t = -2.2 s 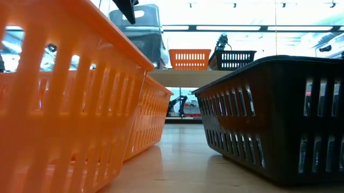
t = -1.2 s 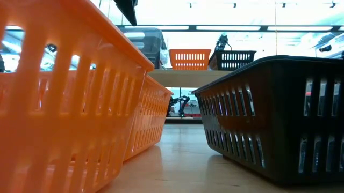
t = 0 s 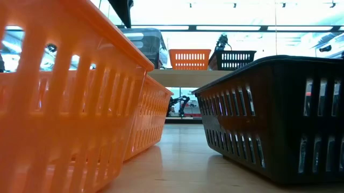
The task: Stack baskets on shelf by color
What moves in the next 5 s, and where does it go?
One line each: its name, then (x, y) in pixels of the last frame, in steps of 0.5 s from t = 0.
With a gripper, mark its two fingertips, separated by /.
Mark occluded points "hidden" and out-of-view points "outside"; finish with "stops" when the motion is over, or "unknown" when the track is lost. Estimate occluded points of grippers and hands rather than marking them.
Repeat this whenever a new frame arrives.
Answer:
orange slotted basket: (112, 117) (112, 117) (112, 117) (112, 117) (112, 117) (112, 117) (112, 117) (111, 116) (108, 115) (106, 114) (127, 90)
robot's left gripper: (130, 34)/(129, 32) (125, 37)/(125, 34) (128, 34)/(129, 30) (128, 20)/(128, 15) outside outside outside outside outside outside outside
robot's right gripper: outside outside outside outside outside outside outside outside/(158, 7) (175, 89)/(156, 84) (161, 94)/(154, 92) (155, 82)/(154, 82)

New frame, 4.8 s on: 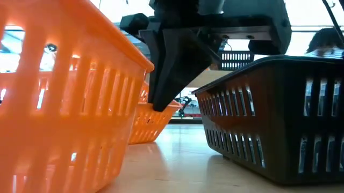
orange slotted basket: (118, 106) (140, 67) (129, 2) (167, 2) (184, 17) (192, 34) (194, 46) (194, 54) (194, 58) stops
robot's right gripper: (160, 108)/(159, 108) (166, 4)/(166, 4) outside outside outside (205, 14)/(205, 14) (200, 23)/(200, 22) (203, 42)/(203, 41) (202, 27)/(202, 27) outside/(241, 1) (297, 63)/(279, 68)

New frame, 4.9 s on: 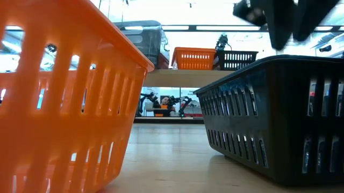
black slotted basket: (281, 117) (278, 104) (255, 118) (255, 118) (255, 118) (237, 119) (229, 112) (183, 63) (172, 14) (192, 4) (200, 13)
robot's right gripper: (295, 44)/(277, 51) (284, 96)/(270, 97) (243, 94)/(241, 89) (218, 52)/(221, 58) (229, 92)/(233, 97) (225, 111)/(227, 113) (231, 109)/(231, 110) (207, 42)/(207, 44) outside outside outside

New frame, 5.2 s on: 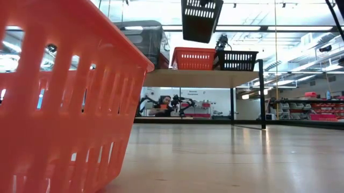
black slotted basket: (201, 18) (203, 19) (212, 22) (234, 44) (238, 43) (234, 47) (232, 51) (233, 56) stops
robot's right gripper: (203, 5)/(203, 5) (205, 7)/(205, 7) (210, 2)/(210, 2) (242, 32)/(242, 32) (244, 29)/(244, 29) (235, 38)/(235, 39) (235, 41)/(234, 42) (238, 29)/(237, 35) outside/(250, 0) outside/(331, 3) outside

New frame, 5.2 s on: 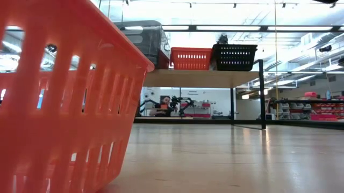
black slotted basket: hidden hidden (331, 115) (280, 119) (252, 118) (252, 118) (252, 118) (236, 81) (220, 44) (205, 7) (208, 16)
robot's left gripper: outside outside outside (90, 84)/(69, 77) (86, 91)/(63, 86) (77, 90)/(51, 84) stops
robot's right gripper: outside outside outside (255, 112)/(242, 98) (262, 71)/(252, 64) (328, 70)/(298, 64) (333, 108)/(302, 99) (326, 111)/(323, 110) outside outside (191, 5)/(191, 5)

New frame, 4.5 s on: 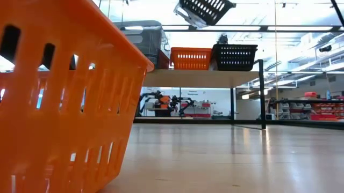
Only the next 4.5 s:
orange slotted basket: (62, 102) (62, 102) (62, 102) (62, 102) (60, 102) (60, 102) (60, 102) (64, 101) (87, 87) (108, 98)
black slotted basket: (205, 7) (208, 16) (221, 23) (235, 31) (236, 34) (235, 40) (234, 51) stops
robot's left gripper: (79, 88)/(53, 82) (78, 89)/(52, 83) (78, 89)/(52, 83) (80, 88)/(54, 82) (79, 88)/(53, 81) (76, 88)/(48, 82) (76, 89)/(49, 82) (78, 87)/(51, 79) outside outside
robot's right gripper: outside (191, 5)/(191, 5) (221, 19)/(221, 19) (228, 25)/(228, 25) (225, 25)/(224, 26) (221, 26)/(221, 26) (231, 29)/(230, 29) (219, 24)/(220, 27) (230, 36)/(227, 43) outside/(231, 10)

